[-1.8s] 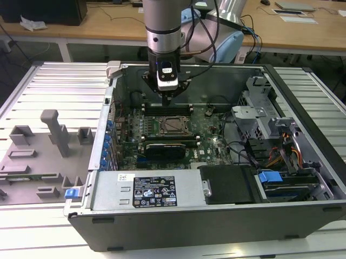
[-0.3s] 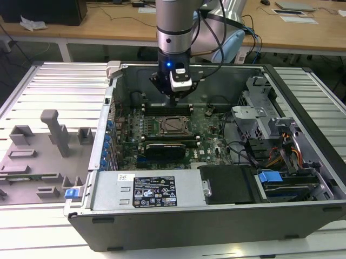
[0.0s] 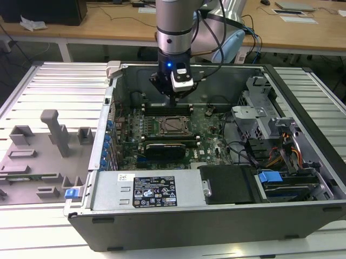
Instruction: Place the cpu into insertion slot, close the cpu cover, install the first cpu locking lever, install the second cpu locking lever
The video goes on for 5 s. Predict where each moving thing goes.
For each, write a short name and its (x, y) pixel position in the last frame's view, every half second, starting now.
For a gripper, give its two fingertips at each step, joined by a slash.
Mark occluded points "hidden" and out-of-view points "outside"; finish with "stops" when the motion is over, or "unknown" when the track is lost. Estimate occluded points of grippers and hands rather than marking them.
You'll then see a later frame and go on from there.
gripper: (174, 106)/(173, 106) (173, 107)/(173, 107) (173, 108)/(173, 108) (174, 110)/(173, 110) (174, 113)/(174, 113) (174, 116)/(174, 116) (174, 118)/(174, 118) (174, 119)/(174, 119) stops

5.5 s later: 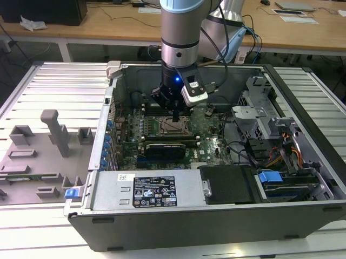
gripper: (176, 120)/(176, 120) (176, 120)/(176, 120) (176, 120)/(176, 120) (176, 119)/(176, 119) (177, 121)/(176, 121) (177, 126)/(177, 126) (176, 128)/(175, 128) (171, 129)/(171, 129) (168, 130)/(168, 130) (168, 130)/(168, 130) (166, 131)/(165, 131)

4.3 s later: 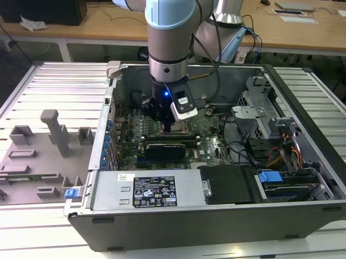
gripper: (168, 130)/(168, 130) (166, 130)/(166, 130) (165, 131)/(165, 131) (163, 132)/(163, 132) (161, 133)/(161, 133) (160, 134)/(159, 134) stops

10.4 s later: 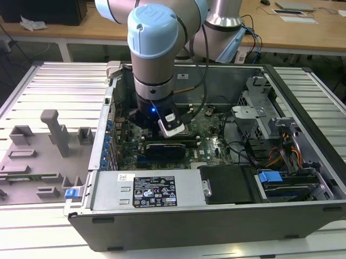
gripper: (156, 134)/(156, 134) (156, 133)/(156, 133) (156, 133)/(156, 133) (159, 132)/(159, 132) (161, 132)/(160, 132) (160, 132)/(160, 132) (160, 132)/(160, 132) (159, 132)/(159, 132) (159, 130)/(159, 130) (159, 128)/(159, 128) (166, 128)/(166, 128)

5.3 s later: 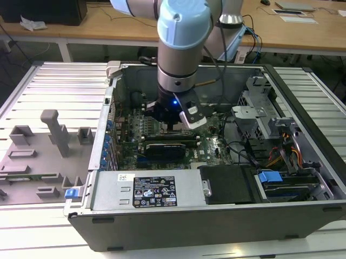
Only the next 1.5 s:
gripper: (171, 128)/(170, 128) (174, 126)/(174, 126) (175, 122)/(175, 122) (175, 119)/(175, 119)

